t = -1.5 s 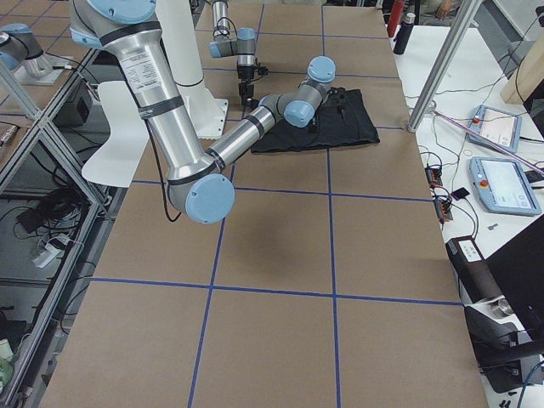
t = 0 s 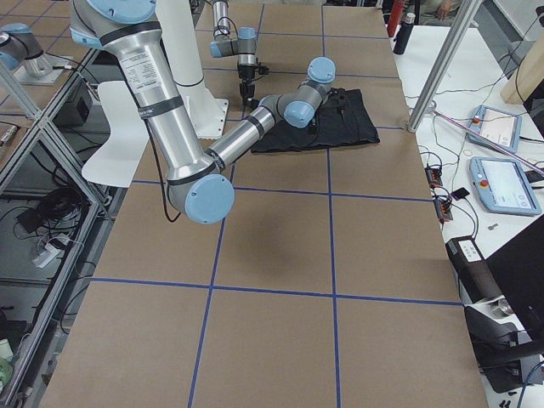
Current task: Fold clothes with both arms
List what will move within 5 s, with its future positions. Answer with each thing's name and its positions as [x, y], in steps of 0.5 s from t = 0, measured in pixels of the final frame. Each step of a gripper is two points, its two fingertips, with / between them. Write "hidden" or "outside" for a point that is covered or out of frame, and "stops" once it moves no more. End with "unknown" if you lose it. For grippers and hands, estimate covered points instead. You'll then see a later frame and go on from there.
robot's left gripper: [245, 106]/[248, 107] [245, 106]/[249, 107] [247, 105]/[251, 106] [250, 106]/[250, 106] [257, 99]/[257, 99] [263, 93]/[263, 93] stops
robot's right gripper: [310, 111]/[310, 131] [310, 111]/[310, 132] [310, 111]/[310, 132] [310, 111]/[310, 132] [309, 113]/[308, 133] [301, 111]/[297, 131] [281, 111]/[273, 127] [268, 121]/[261, 135] [264, 125]/[256, 138] stops

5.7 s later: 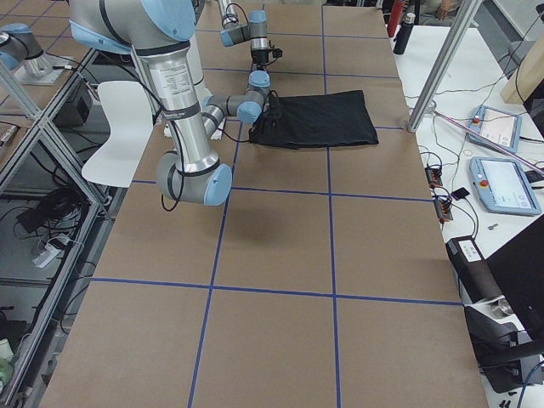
black garment: [315, 119] [315, 119] [315, 118] [315, 118] [304, 118] [298, 117] [294, 117] [293, 117] [304, 117] [311, 118] [315, 118]
robot's left gripper: [262, 92]/[262, 92] [262, 92]/[262, 92] [262, 92]/[262, 92] [261, 89]/[262, 90] [250, 86]/[250, 86] [231, 88]/[231, 88] [235, 82]/[235, 82] [258, 74]/[258, 74] [292, 80]/[292, 80] [315, 82]/[316, 82] [325, 85]/[325, 85]
robot's right gripper: [260, 130]/[254, 141] [259, 133]/[256, 139] [259, 134]/[259, 134] [257, 129]/[257, 130] [242, 119]/[242, 120] [227, 115]/[227, 116] [235, 115]/[235, 115] [264, 110]/[263, 110] [293, 112]/[293, 113] [318, 117]/[318, 118] [329, 120]/[328, 121]

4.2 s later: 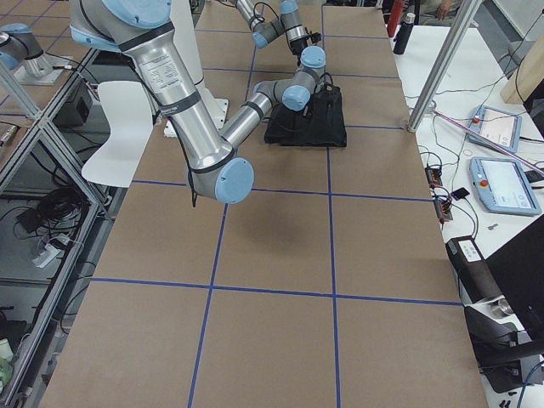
black garment: [309, 117] [313, 118] [317, 118] [321, 119] stops
robot's left gripper: [306, 82]/[306, 82] [321, 84]/[321, 84] [329, 83]/[330, 83] [336, 82]/[337, 82] [342, 82]/[342, 82] [346, 82]/[346, 82] [347, 83]/[350, 83] [346, 79]/[356, 78] stops
robot's right gripper: [306, 115]/[306, 116] [325, 121]/[325, 121] [332, 119]/[331, 119] [334, 119]/[334, 119] [338, 117]/[338, 117] [341, 118]/[341, 119] [343, 117]/[340, 123] [349, 106]/[340, 123] [331, 107]/[329, 125] [322, 116]/[324, 131] [319, 125]/[321, 137]

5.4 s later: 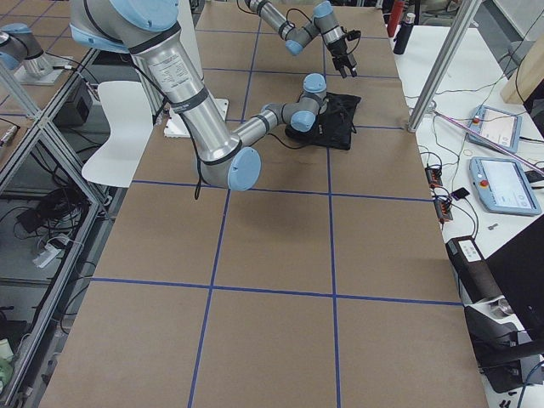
robot's left gripper: [344, 78]/[353, 77] [344, 78]/[353, 77] [344, 78]/[352, 77] [344, 77]/[353, 77] [344, 77]/[353, 77] [344, 77]/[353, 76] [344, 77]/[353, 76] [344, 77]/[353, 76] [345, 76]/[353, 75] [346, 62]/[352, 62] [345, 35]/[346, 38]
robot's right gripper: [319, 127]/[321, 137] [322, 128]/[323, 136] [321, 130]/[322, 137] [320, 134]/[320, 134] [324, 125]/[324, 125] [332, 126]/[332, 126] [337, 135]/[337, 135] [336, 140]/[336, 140] [338, 127]/[339, 135] [342, 114]/[343, 131] [344, 121]/[346, 139]

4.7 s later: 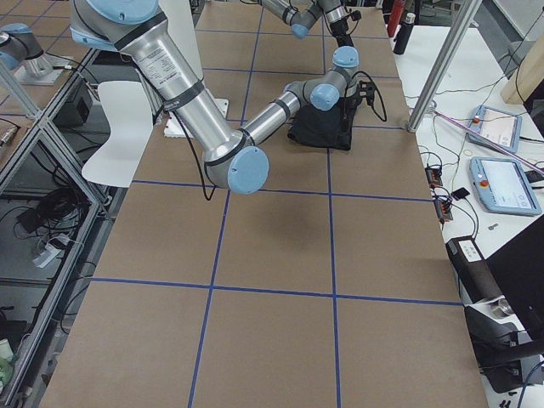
robot's left gripper: [345, 52]/[349, 53] [346, 25]/[346, 29] [346, 3]/[343, 10] [340, 2]/[337, 10] outside/[332, 9] outside/[324, 1] outside outside/[311, 0] stops
robot's right gripper: [344, 113]/[345, 131] [340, 132]/[344, 150] [327, 170]/[332, 192] [318, 192]/[320, 216] [309, 213]/[309, 237] [306, 219]/[305, 244] [303, 223]/[300, 249] [291, 239]/[288, 267] [286, 257]/[284, 287] [281, 270]/[279, 300] [281, 277]/[279, 308]

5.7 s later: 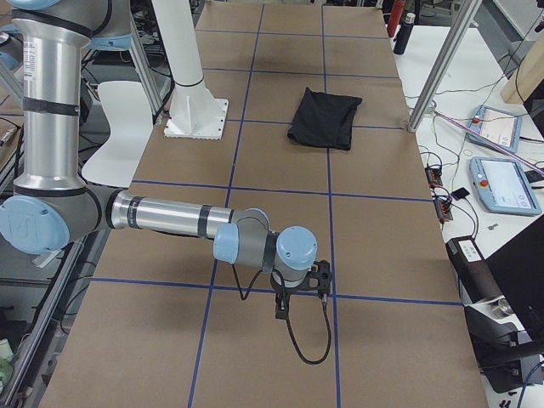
robot's right gripper: [282, 278]/[280, 309] [282, 279]/[280, 310] [289, 281]/[287, 312] [295, 284]/[294, 315] [295, 284]/[293, 315] [298, 282]/[296, 313] [308, 272]/[310, 303] [312, 264]/[314, 296] stops

